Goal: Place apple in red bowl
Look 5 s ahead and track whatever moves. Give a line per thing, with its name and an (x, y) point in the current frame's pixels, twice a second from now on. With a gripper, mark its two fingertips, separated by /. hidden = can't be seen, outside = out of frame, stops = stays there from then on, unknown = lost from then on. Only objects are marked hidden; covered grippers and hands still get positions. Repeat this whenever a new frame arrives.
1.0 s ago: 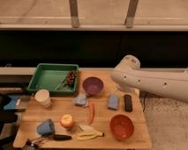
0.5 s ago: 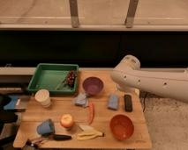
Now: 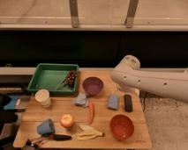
robot's right gripper: (118, 92)/(139, 94) (118, 92)/(139, 94) (118, 92)/(139, 94) (116, 91)/(137, 93) (95, 89)/(116, 88) (71, 100)/(94, 91) (66, 104)/(89, 93) (60, 109)/(82, 97) (57, 118)/(77, 105) (56, 122)/(76, 110) (57, 124)/(76, 113)

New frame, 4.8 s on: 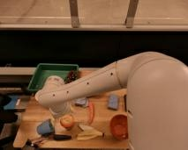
apple: (67, 121) (67, 121) (66, 120) (64, 108) (86, 98) (109, 103) (126, 114) (127, 116) (123, 117) (122, 121) (123, 123)
robot's right gripper: (56, 124)/(76, 112) (61, 124)/(75, 115) (66, 118)/(68, 117) (66, 107)/(67, 106) (86, 95)/(87, 94) (110, 101)/(111, 100) (130, 114)/(132, 114) (130, 114)/(132, 114) (125, 115)/(126, 115) (119, 119)/(130, 119) (114, 121)/(137, 122)

